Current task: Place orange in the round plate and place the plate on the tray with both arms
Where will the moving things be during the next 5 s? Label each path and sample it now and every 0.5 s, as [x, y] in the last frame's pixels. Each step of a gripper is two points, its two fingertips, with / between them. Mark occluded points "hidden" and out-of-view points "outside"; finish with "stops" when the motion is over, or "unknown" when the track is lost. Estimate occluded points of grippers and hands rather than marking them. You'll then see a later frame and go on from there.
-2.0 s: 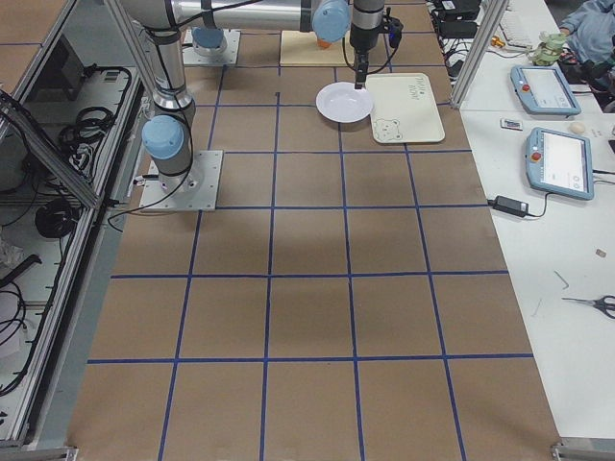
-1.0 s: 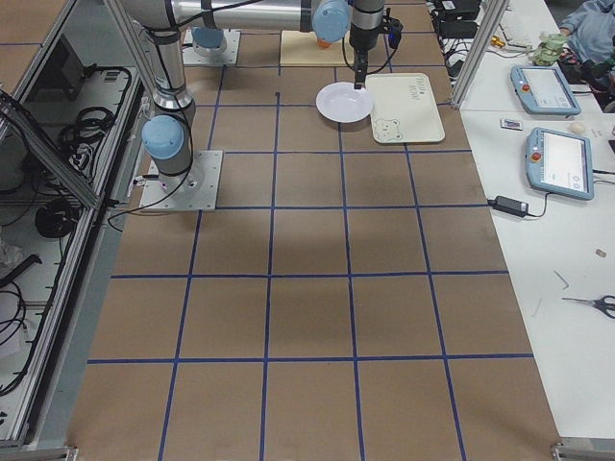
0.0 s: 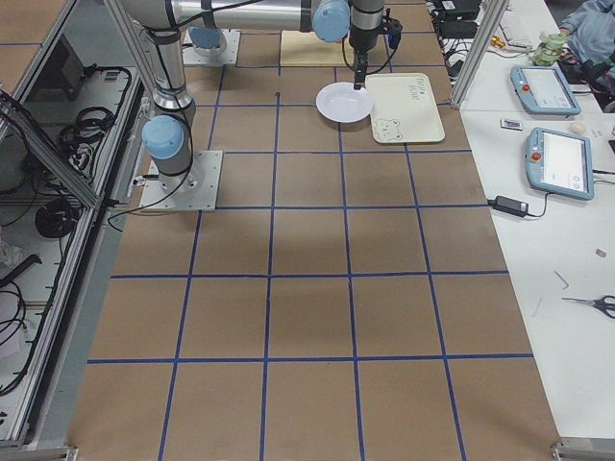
orange: hidden hidden [346, 81] [343, 89] [340, 97] [341, 99] [342, 100] hidden hidden hidden hidden
left gripper: [330, 35]/[330, 25] [341, 54]/[333, 48] [351, 74]/[337, 71] [351, 89]/[335, 85] [348, 99]/[332, 92] outside outside outside outside outside outside
right gripper: [357, 89]/[359, 84] [357, 90]/[359, 84] [357, 90]/[359, 84] [358, 92]/[360, 86] [359, 94]/[361, 89] [361, 99]/[363, 93] [362, 103]/[365, 98] [357, 108]/[358, 103] [351, 113]/[352, 107] [346, 117]/[346, 112] [346, 117]/[346, 112]

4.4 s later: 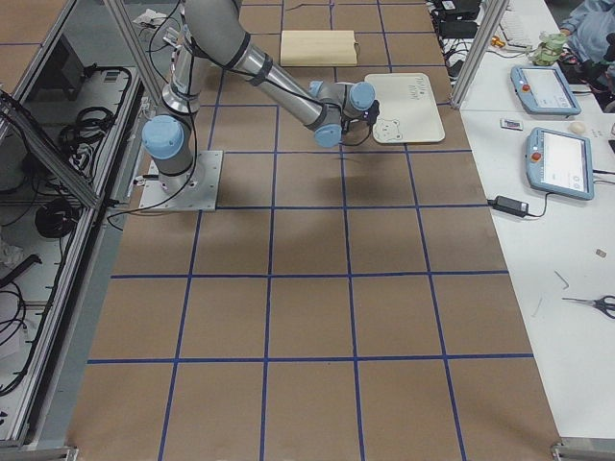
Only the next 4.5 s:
right gripper: [346, 117]/[346, 111] [346, 117]/[346, 112] [346, 117]/[346, 113] [347, 117]/[347, 113] [355, 113]/[356, 109] [364, 110]/[364, 105] [375, 111]/[376, 106] [388, 115]/[389, 111] [401, 120]/[402, 115] [388, 107]/[389, 101]

